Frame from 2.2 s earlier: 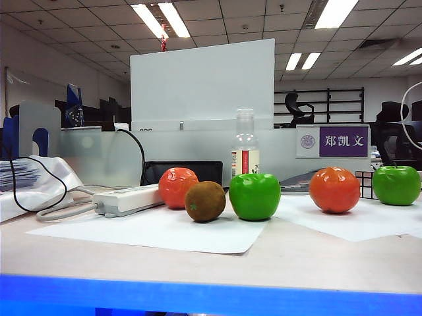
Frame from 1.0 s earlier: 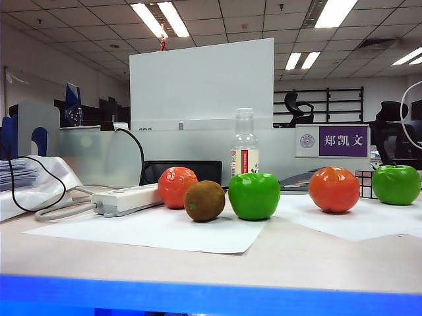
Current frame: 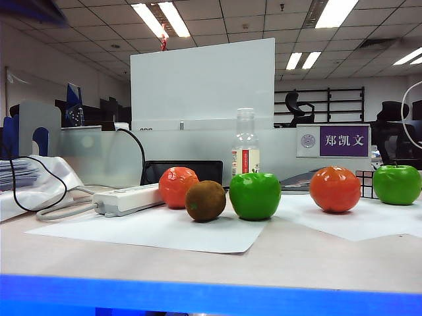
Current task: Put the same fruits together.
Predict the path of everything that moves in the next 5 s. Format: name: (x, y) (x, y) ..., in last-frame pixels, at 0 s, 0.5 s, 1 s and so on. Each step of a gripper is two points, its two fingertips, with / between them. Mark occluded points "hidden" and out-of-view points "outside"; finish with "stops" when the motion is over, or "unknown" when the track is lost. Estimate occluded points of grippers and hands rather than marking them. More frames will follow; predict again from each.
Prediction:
robot's left gripper: (64, 25)/(64, 25) (110, 102)/(110, 102) (120, 88)/(120, 88) (120, 87)/(120, 87) (119, 85)/(119, 85) (120, 84)/(120, 84) (120, 81)/(120, 81) stops
robot's right gripper: outside (399, 12)/(399, 12) (394, 16)/(394, 16) (414, 19)/(414, 19) (419, 43)/(419, 43) (417, 115)/(417, 115) (396, 130)/outside (393, 164)/outside (386, 166)/outside (380, 174)/outside (375, 175)/(418, 179)

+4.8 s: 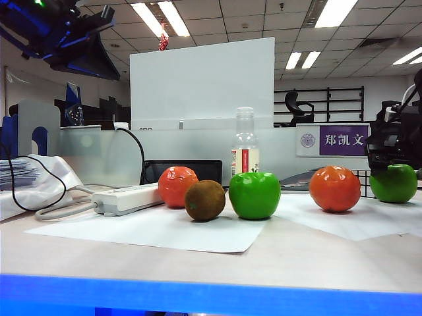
green apple: (393, 184) (389, 184) (385, 184) (378, 155) (357, 106) (305, 82) (318, 88) (325, 134) (317, 174) (309, 194) (306, 198)
robot's left gripper: (119, 79)/(119, 79) (119, 79)/(119, 79) (120, 74)/(120, 74) (120, 74)/(120, 74) (121, 70)/(121, 70) stops
robot's right gripper: (378, 175)/(421, 179) (373, 175)/(415, 179) (373, 174)/(408, 179) (367, 143)/(401, 148) (347, 89)/(378, 99) (291, 63)/(320, 78) (305, 67)/(337, 84) (312, 113)/(346, 128) (300, 160)/(334, 173) (293, 178)/(326, 190) (293, 180)/(326, 193)

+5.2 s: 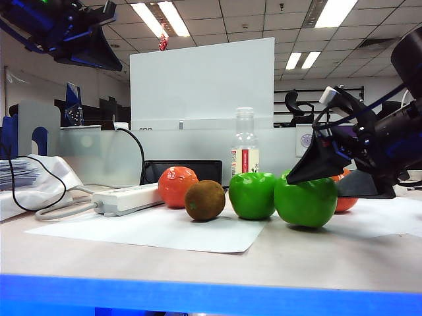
red tomato: (334, 190) (334, 190) (334, 190) (334, 190) (334, 190) (328, 188) (314, 185) (315, 185) (313, 185) (304, 185) (296, 180)
robot's right gripper: (292, 181)/(325, 194) (285, 173)/(323, 191) (288, 123)/(324, 142) (343, 135)/(384, 150) (336, 151)/(375, 164) (322, 162)/(359, 177) (317, 169)/(354, 182) (291, 152)/(325, 163) (290, 177)/(325, 187) (278, 179)/(313, 188) (279, 178)/(307, 186)

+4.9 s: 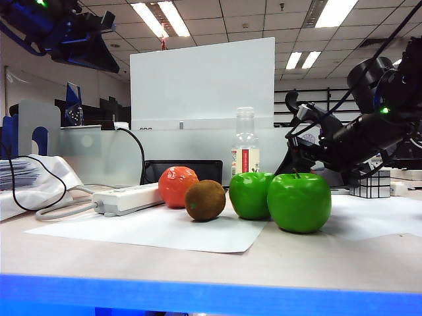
red tomato: (299, 185) (277, 135) (232, 119) (180, 129) (152, 155) (152, 167) (155, 186) (164, 193) stops
robot's right gripper: (279, 178)/(307, 186) (273, 130)/(299, 140) (200, 95)/(225, 111) (155, 111)/(185, 127) (129, 145)/(160, 157) (133, 147)/(164, 156) (133, 143)/(171, 153) (139, 145)/(178, 153) (243, 95)/(277, 104) (306, 100)/(349, 107) (408, 126)/outside

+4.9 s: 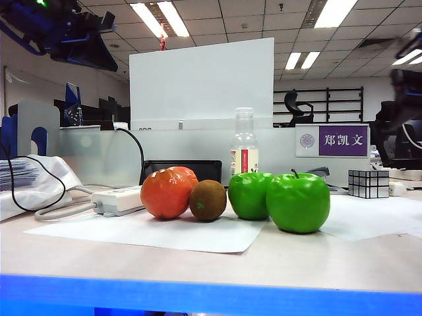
brown kiwi: hidden hidden hidden (421, 199) (421, 198) (413, 157) (331, 130) (268, 139) (230, 172) (228, 172) (193, 186)
robot's left gripper: (117, 69)/(117, 69) (117, 69)/(117, 69) (117, 69)/(117, 69) (134, 71)/(134, 71) (138, 79)/(138, 79) (140, 79)/(140, 79) (141, 71)/(141, 71) stops
robot's right gripper: (394, 124)/outside outside outside (418, 180)/outside outside (405, 156)/outside (316, 93)/(340, 110) (232, 137)/(258, 153) (212, 172)/(239, 183) (211, 171)/(237, 181) (209, 170)/(242, 182)

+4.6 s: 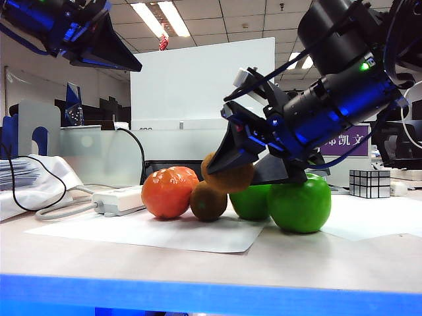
brown kiwi: (228, 172) (184, 189) (141, 207) (143, 213) stops
robot's left gripper: (142, 70)/(142, 70) (141, 70)/(141, 70) (141, 71)/(141, 71) (128, 79)/(128, 79) (79, 26)/(79, 26) outside outside outside outside outside outside
robot's right gripper: (211, 171)/(237, 181) (210, 171)/(243, 182) (206, 163)/(246, 178) (196, 128)/(235, 149) (249, 36)/(254, 39) outside outside outside outside outside outside

